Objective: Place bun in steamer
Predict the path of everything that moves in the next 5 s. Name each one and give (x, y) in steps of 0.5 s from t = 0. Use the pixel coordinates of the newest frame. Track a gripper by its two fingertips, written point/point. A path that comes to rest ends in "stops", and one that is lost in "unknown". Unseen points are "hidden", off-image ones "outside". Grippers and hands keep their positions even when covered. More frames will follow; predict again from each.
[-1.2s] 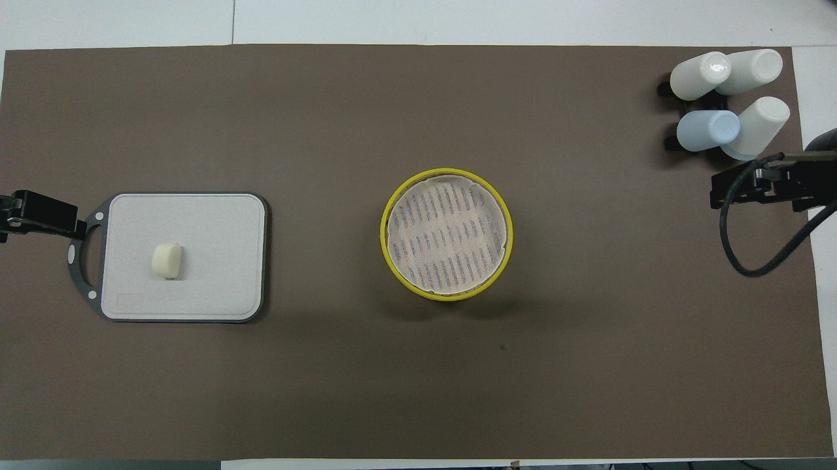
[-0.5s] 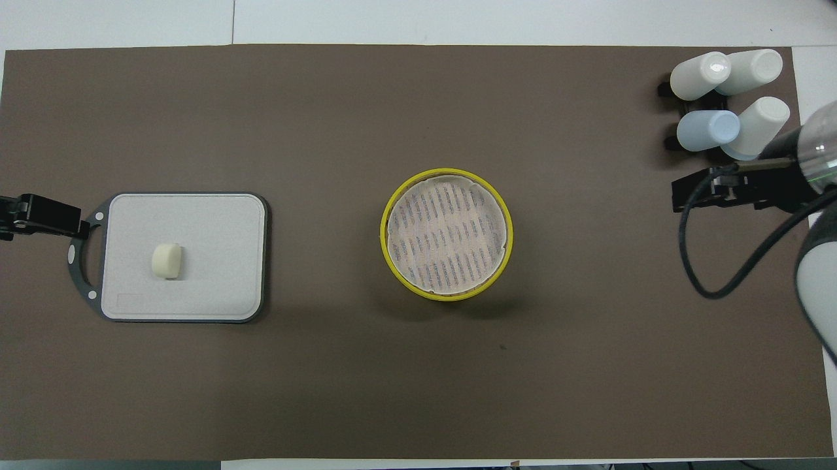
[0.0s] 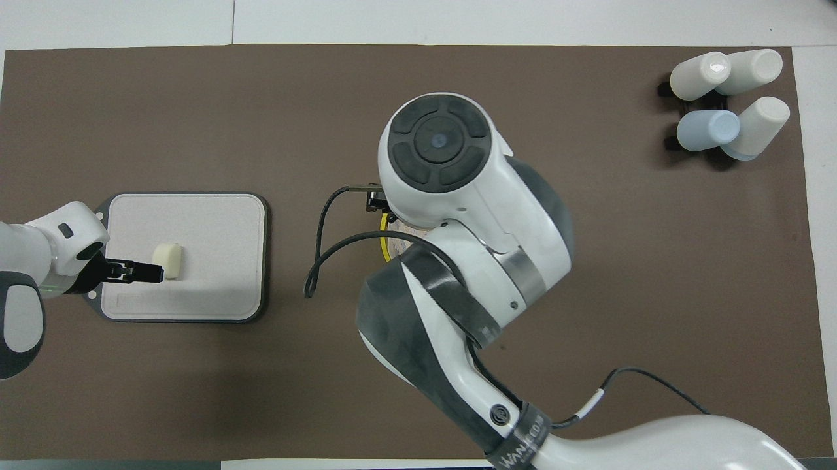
small white bun: (166, 260) (166, 260) (167, 260) (167, 257) (196, 226) (225, 200) hidden hidden (442, 240) hidden hidden
yellow-rimmed steamer lid: (447, 234) (447, 234) (447, 234) (448, 234) (537, 221) (671, 210) (745, 213) (747, 214) (631, 219) (505, 226) (457, 233)
robot's left gripper: (150, 271)/(98, 269) (181, 268)/(134, 265) (184, 264)/(145, 261) (171, 262)/(162, 262) (166, 231)/(156, 232) (306, 192)/(296, 196) (442, 238)/(433, 241) (452, 238)/(428, 246) (401, 218)/(350, 239) (139, 228)/(72, 242) (89, 243)/(18, 253)
robot's right gripper: (468, 211)/(406, 206) (427, 234)/(373, 226) (417, 247)/(367, 239) (399, 242)/(377, 239) (405, 231)/(399, 231) (617, 212)/(610, 212) (677, 228)/(671, 229) (672, 231)/(666, 232) (578, 200)/(573, 201) (419, 231)/(414, 231) (397, 230)/(392, 229)

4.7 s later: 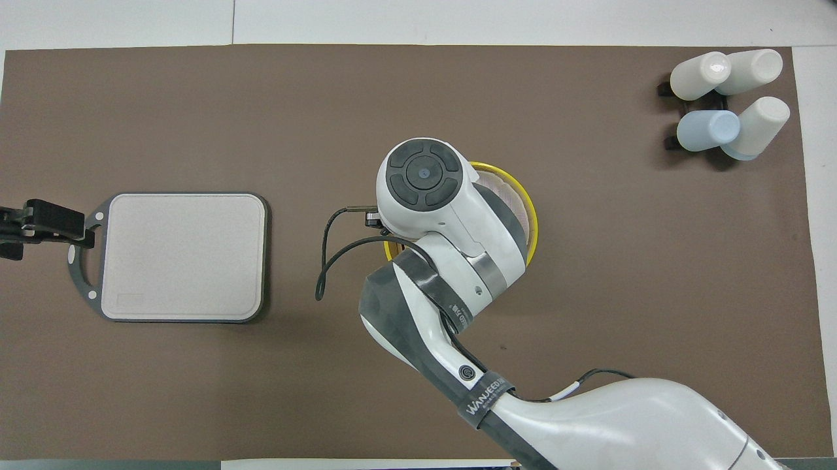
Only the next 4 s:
yellow-rimmed steamer lid: (468, 230) (448, 236) stops
robot's left gripper: (87, 238)/(19, 250) (84, 243)/(12, 252) (82, 232)/(9, 238) (78, 225)/(5, 230) (77, 220)/(3, 225) (71, 221)/outside stops
robot's right gripper: (408, 227)/(403, 227) (385, 235)/(380, 235) (385, 231)/(380, 230) (385, 225)/(380, 225) (399, 223)/(367, 220) (542, 166)/(479, 158) (746, 224)/(667, 223) (789, 217)/(716, 208) (787, 214)/(714, 208)

